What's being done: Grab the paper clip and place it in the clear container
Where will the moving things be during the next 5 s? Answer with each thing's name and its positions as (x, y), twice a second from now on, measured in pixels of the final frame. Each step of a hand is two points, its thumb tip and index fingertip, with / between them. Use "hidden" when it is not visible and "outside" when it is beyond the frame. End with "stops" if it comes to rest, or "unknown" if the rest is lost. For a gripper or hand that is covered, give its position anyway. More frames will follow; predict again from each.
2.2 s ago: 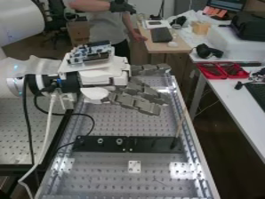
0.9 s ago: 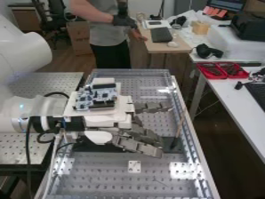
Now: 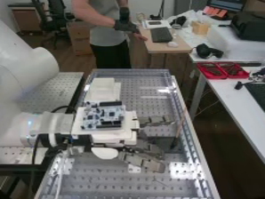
five-fingered robot hand: (139, 130)/(174, 121) (141, 136)/(176, 125) (142, 141)/(176, 130) (141, 143)/(175, 132) (139, 145)/(173, 134) (139, 146)/(172, 136) (139, 148)/(172, 138) (139, 152)/(173, 144) (139, 152)/(173, 144) stops
human hand in black glove on the left: (135, 29)/(140, 32) (137, 31)/(141, 34) (137, 33)/(142, 36) (137, 34)/(141, 37) (135, 35)/(140, 38) (135, 36)/(139, 39) (135, 37)/(139, 40) (135, 38)/(139, 42) stops

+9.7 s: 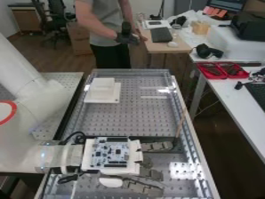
five-fingered robot hand: (140, 155)/(173, 145) (140, 155)/(173, 146) (139, 155)/(172, 146) (138, 155)/(173, 147) (137, 156)/(172, 148) (137, 156)/(172, 147) (137, 155)/(173, 146) (136, 151)/(173, 142) (136, 148)/(173, 138) (138, 102)/(168, 90) (139, 56)/(163, 43)
human hand in black glove on the left: (136, 41)/(140, 43) (136, 41)/(140, 43) (135, 41)/(139, 43) (135, 41)/(139, 43) (135, 41)/(138, 43) (135, 41)/(139, 43) (135, 41)/(139, 43) (135, 37)/(140, 39) (136, 33)/(140, 35) (136, 22)/(141, 23) (137, 10)/(141, 11)

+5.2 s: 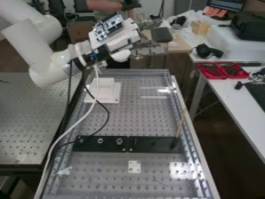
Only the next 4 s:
five-fingered robot hand: (140, 38)/(161, 24) (146, 49)/(165, 37) (153, 61)/(170, 51) (159, 72)/(175, 65) (161, 70)/(177, 62) (151, 41)/(176, 31) (144, 33)/(173, 25) (137, 26)/(170, 18) (130, 19)/(168, 11)
human hand in black glove on the left: (137, 5)/(142, 6) (138, 11)/(143, 11) (139, 16)/(144, 17) (140, 21)/(145, 22) (140, 15)/(145, 17) outside outside outside outside
human hand, bare on the right: (142, 36)/(147, 39) (143, 35)/(147, 39) (143, 35)/(147, 39) (143, 34)/(147, 39) (146, 32)/(149, 37) (154, 29)/(157, 34) (153, 29)/(156, 34) (152, 29)/(155, 34) (151, 28)/(154, 34)

